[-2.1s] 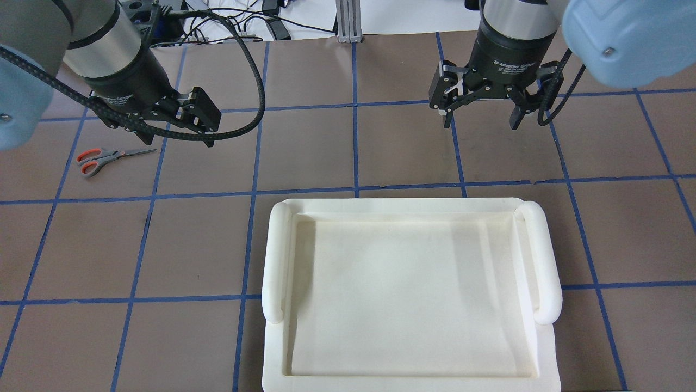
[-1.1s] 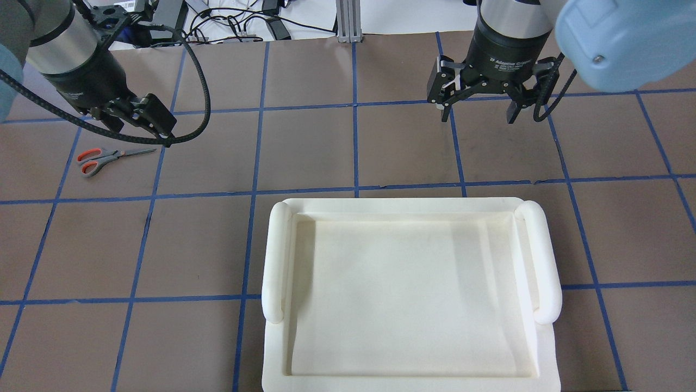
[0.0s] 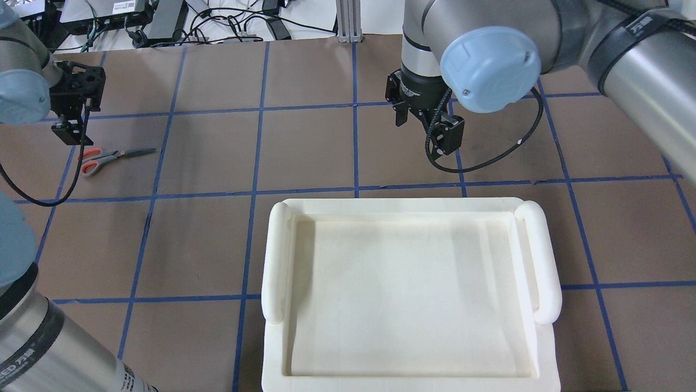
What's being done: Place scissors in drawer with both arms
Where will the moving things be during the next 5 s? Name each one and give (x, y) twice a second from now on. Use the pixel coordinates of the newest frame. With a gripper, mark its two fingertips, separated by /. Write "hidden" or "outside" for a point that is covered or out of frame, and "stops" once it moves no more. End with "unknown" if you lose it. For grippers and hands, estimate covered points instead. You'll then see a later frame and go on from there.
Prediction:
orange-handled scissors: (110, 158) (110, 158) (110, 158) (110, 158) (110, 158) (110, 157) (110, 157) (108, 152) (111, 132) (127, 111) (153, 101)
robot's left gripper: (97, 113)/(92, 144) (117, 120)/(106, 149) (119, 122)/(112, 150) (119, 136)/(115, 163) (119, 140)/(115, 163) (119, 143)/(115, 165) (118, 150)/(116, 160) (116, 148)/(114, 158) (117, 127)/(115, 138) (129, 104)/(126, 117) (175, 96)/(170, 110)
robot's right gripper: (404, 125)/(437, 156) (389, 142)/(408, 176) (390, 152)/(400, 186) (386, 164)/(392, 197) (387, 172)/(391, 204) (388, 176)/(391, 208) (389, 181)/(393, 212) (390, 186)/(393, 216) (388, 189)/(391, 219) (387, 195)/(390, 225) (385, 196)/(389, 225)

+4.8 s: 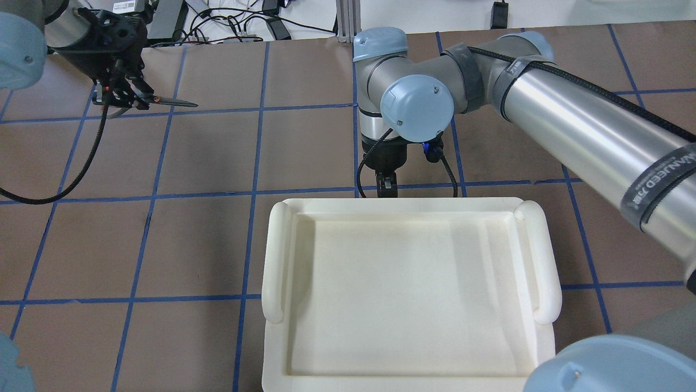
orange-handled scissors: (141, 100) (169, 102) (179, 106) stops
wooden drawer with white handle: hidden hidden hidden hidden (391, 243) (389, 232) (387, 222) (387, 216) (391, 209) (391, 205) (391, 200)
robot's left gripper: (157, 95)/(153, 108) (185, 98)/(181, 113) (187, 99)/(182, 113) (187, 100)/(183, 114) stops
robot's right gripper: (386, 197)/(390, 226) (383, 190)/(388, 220) (381, 183)/(388, 213) (379, 177)/(386, 207) (377, 167)/(384, 197) (375, 159)/(382, 189) (372, 150)/(379, 179) (373, 143)/(381, 172) (378, 138)/(387, 167) (378, 133)/(386, 162) (377, 129)/(386, 158)

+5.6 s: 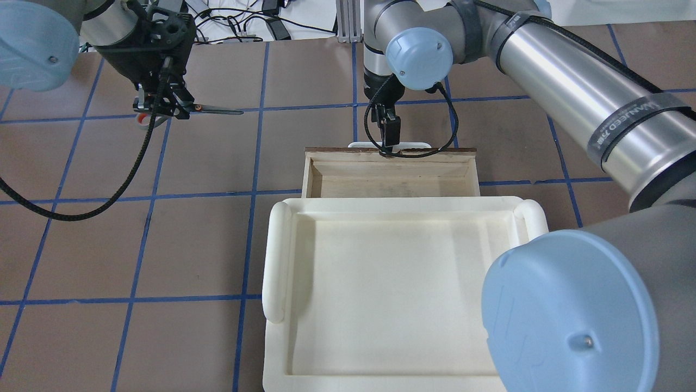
orange-handled scissors: (183, 110) (183, 110) (183, 110) (187, 109) (213, 114) (260, 127) (302, 141) (340, 156) (364, 168) (378, 180) (377, 186)
robot's left gripper: (191, 104)/(187, 118) (191, 104)/(187, 118) (191, 104)/(187, 118) (192, 103)/(188, 117) (220, 105)/(217, 119) (283, 124)/(281, 139) (335, 146)/(334, 161) (353, 153)/(352, 167) (372, 165)/(373, 179) (378, 176)/(378, 189) (378, 185)/(378, 199)
robot's right gripper: (378, 121)/(387, 150) (378, 119)/(387, 147) (380, 117)/(390, 145) (381, 108)/(391, 137) (389, 89)/(414, 119) (428, 67)/(473, 90) (455, 61)/(512, 72) (477, 54)/(538, 56) (483, 57)/(546, 58) stops

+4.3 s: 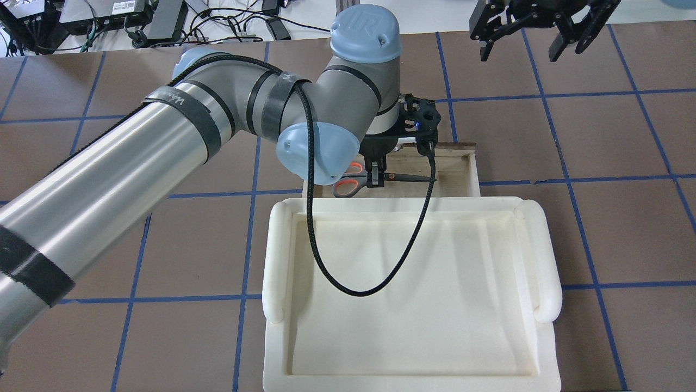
orange-handled scissors: (377, 177) (378, 182) (376, 190) (376, 196) (375, 199) stops
robot's left gripper: (377, 171)/(378, 185) (378, 183)/(378, 196) (377, 187)/(377, 201) (377, 191)/(377, 204) (376, 195)/(376, 208) (376, 188)/(377, 214) (377, 174)/(378, 213) (366, 126)/(371, 167) (301, 69)/(318, 111) (187, 66)/(230, 89) (160, 113)/(215, 116)
robot's right gripper: (485, 56)/(548, 56) (487, 56)/(550, 54) (477, 61)/(539, 58) (477, 89)/(538, 83) (481, 102)/(541, 96) (481, 104)/(541, 98) (481, 104)/(541, 98) (481, 103)/(541, 98) (481, 102)/(542, 97) (480, 104)/(542, 101) (491, 107)/(555, 103)

